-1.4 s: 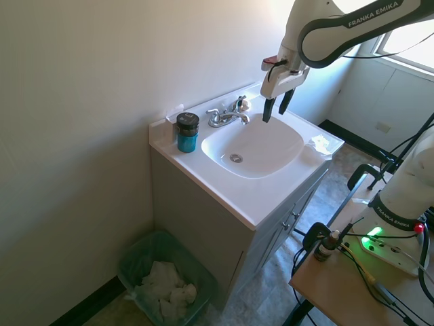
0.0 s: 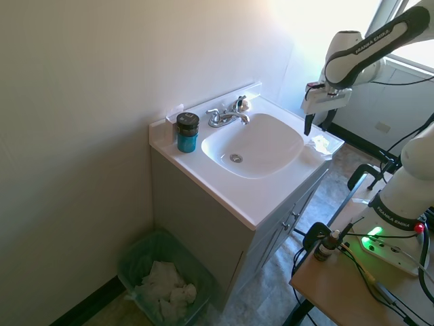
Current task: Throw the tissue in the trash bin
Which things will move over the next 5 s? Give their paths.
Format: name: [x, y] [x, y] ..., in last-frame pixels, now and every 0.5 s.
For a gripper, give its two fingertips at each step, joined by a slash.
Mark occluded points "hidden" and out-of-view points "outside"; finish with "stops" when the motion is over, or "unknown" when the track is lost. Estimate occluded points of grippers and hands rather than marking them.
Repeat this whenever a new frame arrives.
white tissue: [320, 147] [321, 148] [322, 148] [320, 146] [315, 140] [304, 128] [276, 126] [219, 156] [174, 202] [169, 215] [174, 213]
gripper: [323, 130]/[307, 134] [326, 140]/[310, 144] [325, 142]/[309, 146] [319, 142]/[310, 144] [312, 133]/[309, 134] [299, 120]/[299, 120] [263, 113]/[263, 113] [202, 146]/[202, 146] [164, 191]/[164, 191] [163, 202]/[163, 202] [169, 199]/[163, 204]

